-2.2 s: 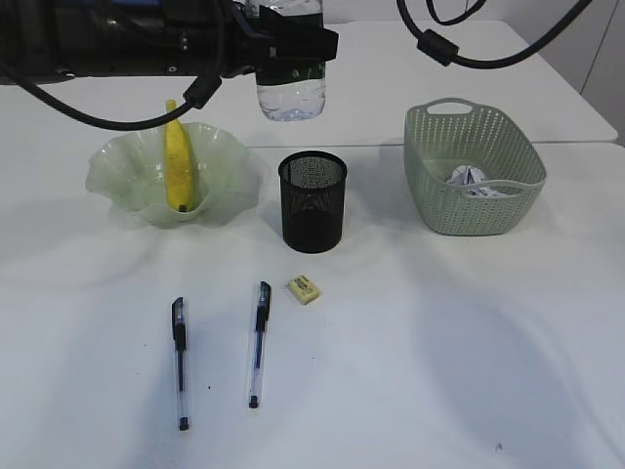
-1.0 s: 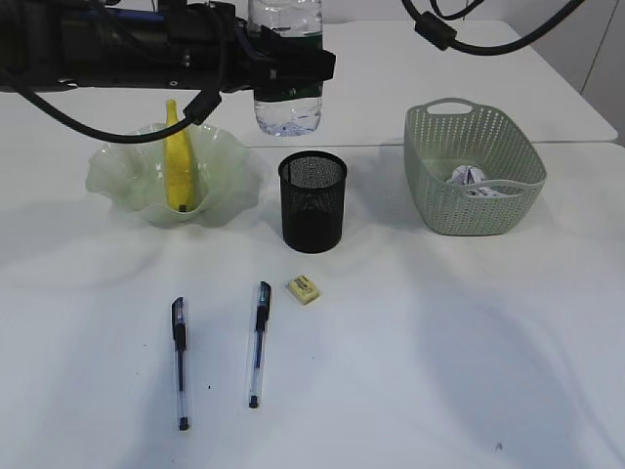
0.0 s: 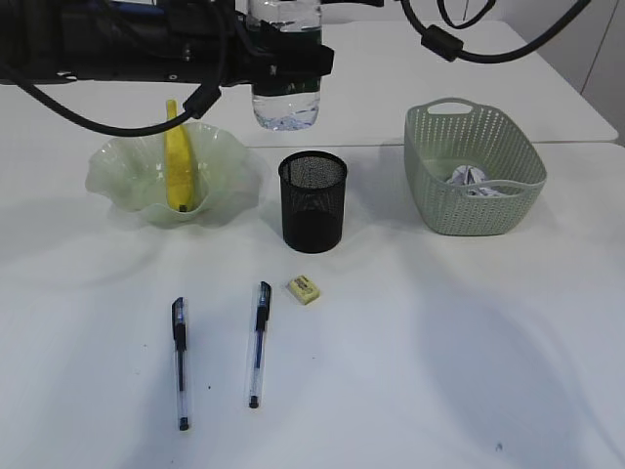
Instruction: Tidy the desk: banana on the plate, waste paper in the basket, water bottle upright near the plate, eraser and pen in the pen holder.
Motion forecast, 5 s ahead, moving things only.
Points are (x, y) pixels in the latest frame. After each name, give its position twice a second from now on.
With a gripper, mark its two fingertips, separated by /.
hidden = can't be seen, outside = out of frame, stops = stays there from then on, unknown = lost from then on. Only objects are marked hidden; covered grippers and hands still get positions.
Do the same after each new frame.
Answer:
clear water bottle with green label: (284, 35) (267, 28) (232, 26) (173, 20) (121, 22) (100, 44) (94, 73) (64, 98) (61, 119) (64, 144) (71, 168)
robot's left gripper: (302, 42)/(322, 49) (288, 38)/(307, 44) (261, 38)/(280, 44) (192, 34)/(207, 40) (162, 26)/(170, 31) (126, 76)/(132, 87) (125, 88)/(131, 103) (96, 111)/(104, 126) (94, 127)/(106, 140) (97, 158)/(110, 175) (102, 173)/(114, 189)
robot's right gripper: outside (278, 6)/(303, 8) (291, 2)/outside (342, 0)/outside (357, 3)/outside outside outside outside stops

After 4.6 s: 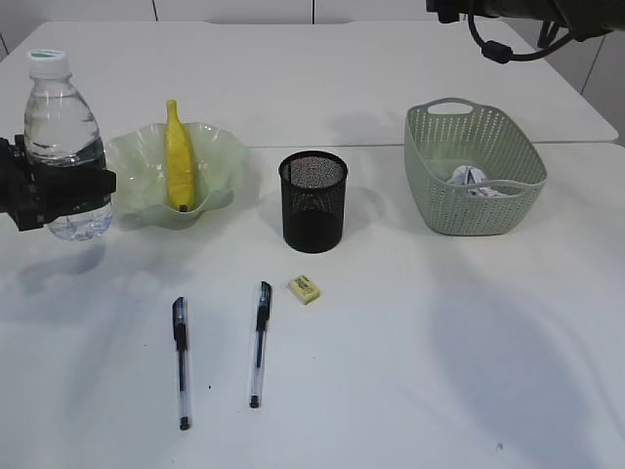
clear water bottle with green label: (65, 151) (74, 174) (91, 200) (111, 203) (118, 203) (118, 203) (119, 204) (119, 204) (118, 209) (120, 208) (123, 204)
robot's left gripper: (97, 159)/(110, 175) (104, 181)/(117, 196) (117, 206)/(129, 221) (138, 209)/(149, 225) (146, 210)/(157, 227) (146, 210)/(157, 227) (146, 210)/(157, 226) (147, 209)/(157, 229) (143, 214)/(154, 236) (138, 208)/(150, 229) (148, 211)/(159, 231)

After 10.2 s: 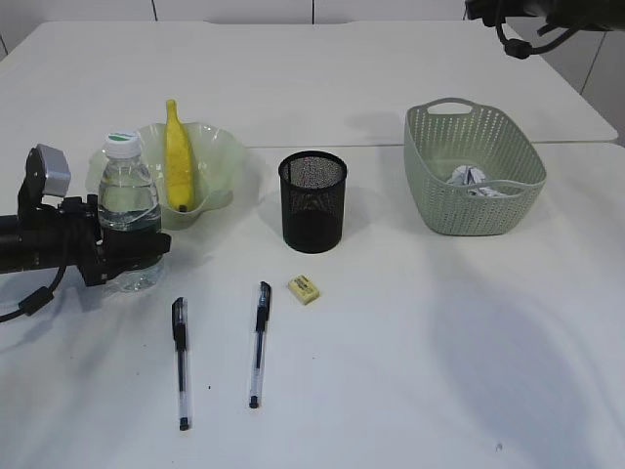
robot's left gripper: (155, 218)/(167, 239) (155, 217)/(168, 240) (154, 207)/(167, 228) (147, 176)/(160, 197) (146, 174)/(160, 194) (135, 140)/(150, 162) (118, 108)/(136, 129) (87, 69)/(113, 94) (42, 50)/(77, 72) (33, 49)/(70, 69) (0, 17)/(43, 39)

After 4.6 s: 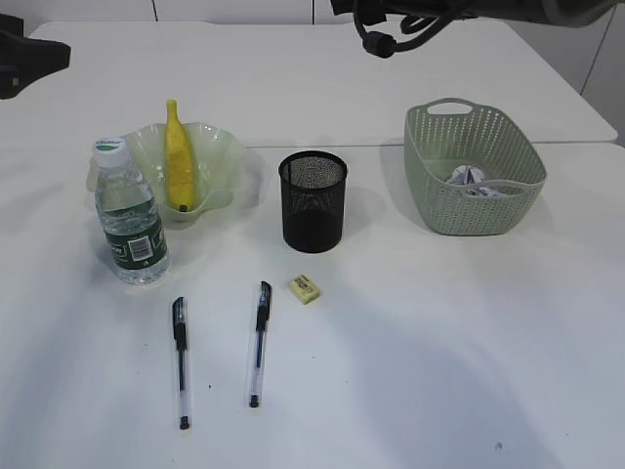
robot's left gripper: (24, 34)/(62, 55) outside/(42, 38) outside/(33, 35) outside/(27, 24) outside/(21, 15) outside/(11, 20) outside/(10, 19) outside/(12, 23) outside/(13, 28) outside/(14, 28) outside/(18, 39)
robot's right gripper: outside (333, 19)/(378, 1) (315, 95)/(357, 80) (322, 104)/(365, 97) (327, 116)/(372, 113) (288, 163)/(330, 156) (285, 206)/(327, 197) (294, 238)/(336, 225) (287, 285)/(324, 265) (309, 295)/(340, 273) (310, 301)/(340, 277)

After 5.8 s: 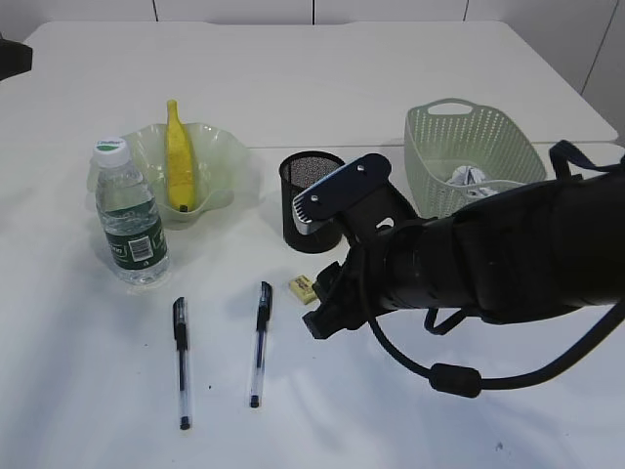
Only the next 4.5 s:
robot's left gripper: outside/(22, 54) outside/(12, 59) outside/(11, 60) outside/(8, 59) outside/(9, 53) outside/(11, 53) outside/(12, 52) outside/(6, 49) outside/(3, 45) outside/(2, 44)
robot's right gripper: (313, 298)/(342, 274) (348, 286)/(377, 263) (343, 287)/(367, 267) (336, 244)/(359, 228) (310, 260)/(331, 244) (293, 266)/(313, 251) (290, 267)/(310, 252) (289, 266)/(310, 252) (285, 288)/(306, 275) (278, 297)/(300, 284)

